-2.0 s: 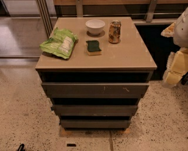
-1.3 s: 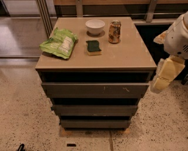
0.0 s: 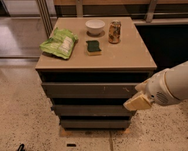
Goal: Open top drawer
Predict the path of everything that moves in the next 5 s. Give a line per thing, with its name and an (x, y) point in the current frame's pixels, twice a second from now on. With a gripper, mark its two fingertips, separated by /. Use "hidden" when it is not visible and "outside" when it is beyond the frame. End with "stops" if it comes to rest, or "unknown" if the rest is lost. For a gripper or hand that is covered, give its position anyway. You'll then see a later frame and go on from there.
robot gripper: (125, 105)/(136, 88) (129, 97)/(131, 94) (127, 100)/(128, 99) (124, 101)/(126, 100) (122, 93)/(124, 91) (127, 81)/(129, 80) (125, 84)/(127, 82) (125, 79)/(127, 78) (125, 76)/(127, 75) (125, 76)/(127, 75) (123, 78)/(125, 77)

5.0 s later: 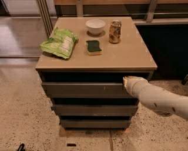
grey top drawer: (95, 88) (95, 88) (95, 88) (95, 88) (95, 89) (95, 90) (95, 92) (95, 92) (95, 92) (95, 93) (95, 95)
robot gripper: (123, 78)/(125, 77) (122, 78)/(124, 77) (122, 79)/(124, 77) (123, 79)/(125, 78) (125, 79)/(126, 78) (125, 81)/(126, 79) (128, 79)/(129, 78) (128, 79)/(129, 78) (126, 82)/(127, 80) (123, 85)/(124, 84) (122, 88)/(123, 87)

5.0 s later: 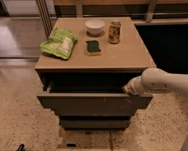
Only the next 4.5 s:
grey top drawer: (95, 95) (95, 97) (95, 100) (95, 102) (95, 103) (95, 104) stops
robot gripper: (122, 88)/(123, 87) (126, 92)/(127, 91) (128, 96)/(129, 95) (132, 99)/(134, 97) (134, 101)/(135, 99) (136, 102)/(137, 100) (137, 104)/(138, 102) (137, 89)/(138, 87) (138, 79)/(139, 77) (131, 91)/(152, 70)

